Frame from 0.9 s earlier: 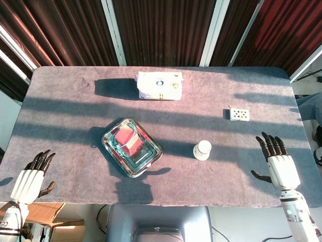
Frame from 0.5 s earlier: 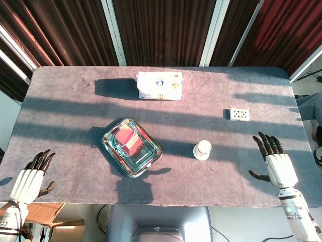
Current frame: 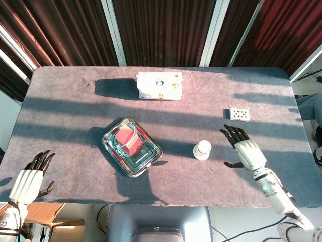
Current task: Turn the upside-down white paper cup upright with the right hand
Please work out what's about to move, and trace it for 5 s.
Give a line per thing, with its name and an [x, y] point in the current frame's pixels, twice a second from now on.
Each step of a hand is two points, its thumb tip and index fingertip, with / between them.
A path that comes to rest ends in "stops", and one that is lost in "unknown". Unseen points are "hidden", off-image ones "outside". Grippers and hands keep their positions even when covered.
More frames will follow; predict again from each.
white paper cup: [202, 150] [202, 150] [202, 150] [201, 150] [198, 154] [204, 159] [206, 156] [208, 155] [205, 153] [202, 152] [208, 157]
right robot hand: [224, 163]/[220, 130] [206, 160]/[198, 132] [201, 156]/[198, 138] [198, 154]/[197, 142] [197, 159]/[197, 147] [204, 163]/[200, 150] [208, 163]/[201, 141] [207, 163]/[199, 142] [200, 162]/[197, 149] [199, 161]/[200, 151] [205, 166]/[207, 156]

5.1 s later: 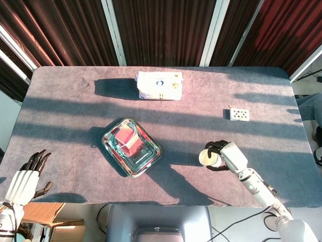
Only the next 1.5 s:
white paper cup: [210, 158] [214, 162] [222, 161] [222, 161]
right robot hand: [207, 167]/[209, 157] [211, 171]/[212, 159] [217, 172]/[211, 147] [239, 167]/[243, 135]

